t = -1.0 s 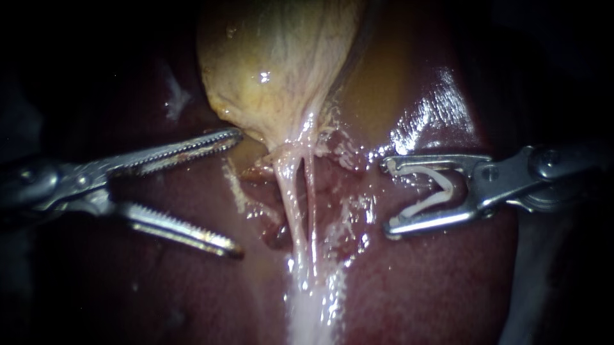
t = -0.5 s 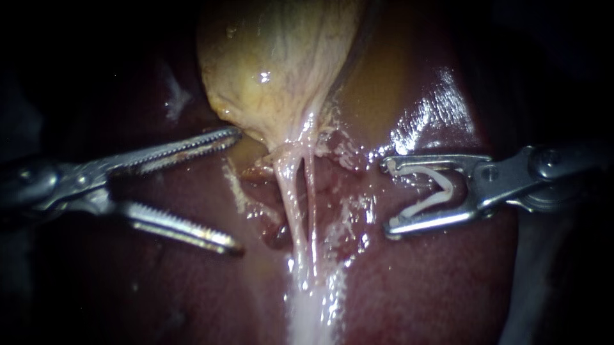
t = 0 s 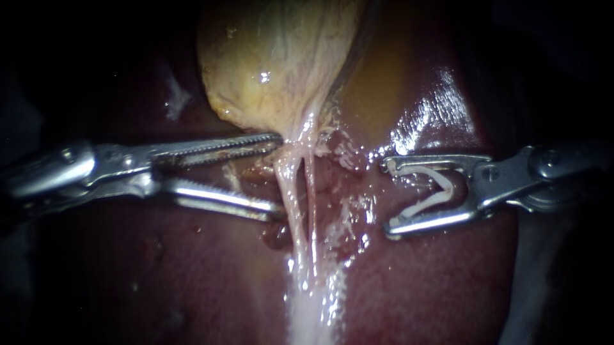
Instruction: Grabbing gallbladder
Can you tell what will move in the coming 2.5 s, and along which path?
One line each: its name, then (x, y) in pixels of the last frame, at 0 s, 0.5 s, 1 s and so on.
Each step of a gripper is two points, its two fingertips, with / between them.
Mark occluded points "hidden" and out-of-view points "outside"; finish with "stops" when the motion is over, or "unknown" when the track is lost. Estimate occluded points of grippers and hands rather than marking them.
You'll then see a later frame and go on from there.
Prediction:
left gripper: (282, 140)/(283, 214) (298, 143)/(300, 172) (290, 143)/(292, 157) (278, 138)/(280, 147) (264, 129)/(266, 139) (253, 123)/(255, 133)

